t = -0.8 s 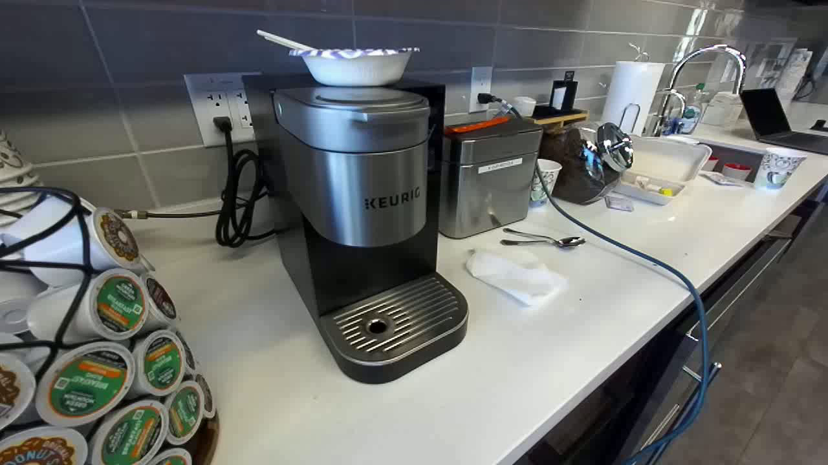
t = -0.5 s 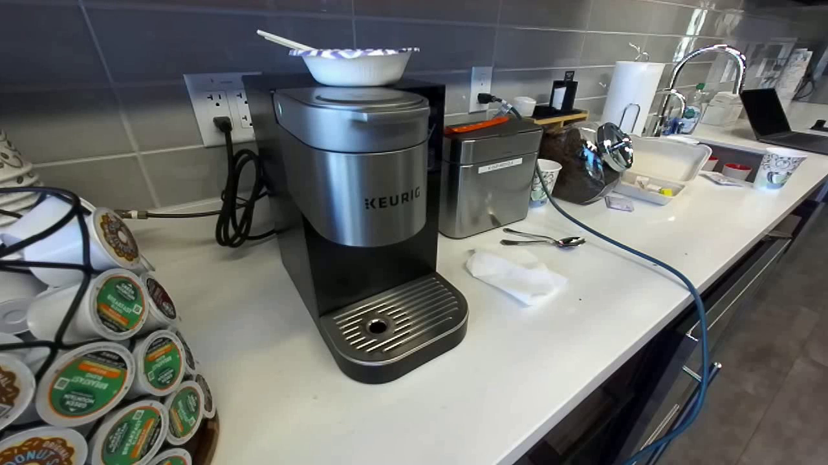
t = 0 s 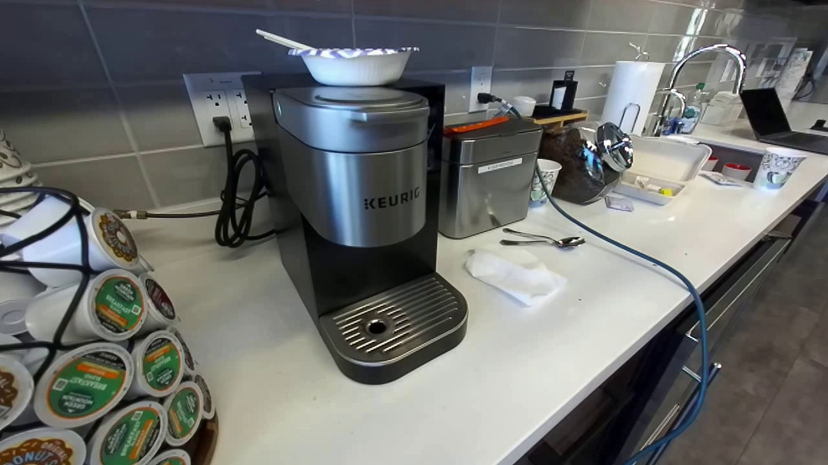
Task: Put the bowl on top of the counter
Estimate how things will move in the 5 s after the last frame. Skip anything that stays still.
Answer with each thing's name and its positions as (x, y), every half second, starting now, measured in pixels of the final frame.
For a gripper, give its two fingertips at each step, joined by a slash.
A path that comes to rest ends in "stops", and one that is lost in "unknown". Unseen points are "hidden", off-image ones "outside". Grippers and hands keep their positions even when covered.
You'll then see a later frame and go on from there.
white paper bowl with blue pattern: (354, 66) (354, 66) (354, 66) (354, 66) (354, 66) (354, 66) (354, 66) (354, 66) (351, 65) (346, 50) (416, 56)
wooden stir sticks: (300, 48) (300, 48) (300, 48) (300, 48) (300, 48) (300, 48) (300, 48) (300, 48) (298, 48) (301, 30) (386, 43)
gripper: outside outside outside (688, 125)/(614, 75) (607, 190)/(539, 144) (554, 165)/(498, 105) (492, 101)/(460, 17) (440, 85)/(414, 1) (398, 62)/(383, 16) (385, 50)/(383, 45) (441, 50)/(440, 49)

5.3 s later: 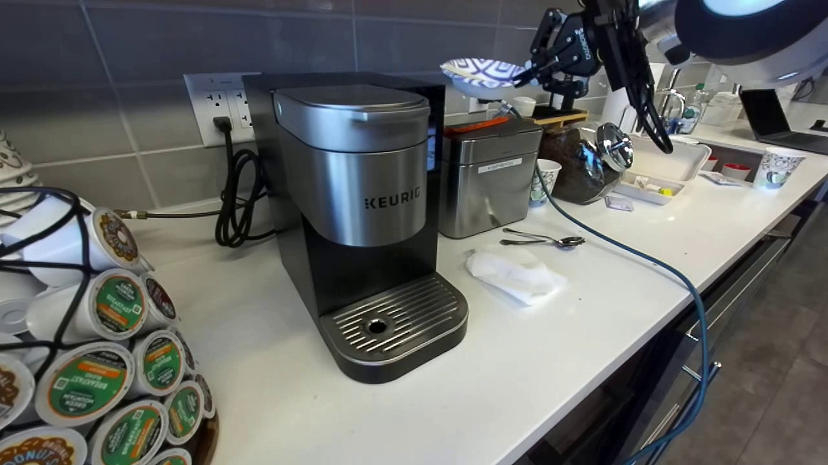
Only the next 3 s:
white paper bowl with blue pattern: (485, 78) (573, 148) (640, 200) (692, 238) (687, 242) (681, 246) (678, 249)
wooden stir sticks: (463, 75) (546, 147) (617, 198) (671, 231) (665, 235) stops
gripper: (520, 85)/(520, 83) (610, 155)/(609, 154) (668, 209)/(667, 208) (716, 245)/(716, 243) (706, 244)/(705, 242) (684, 239)/(679, 213) (678, 237)/(663, 195)

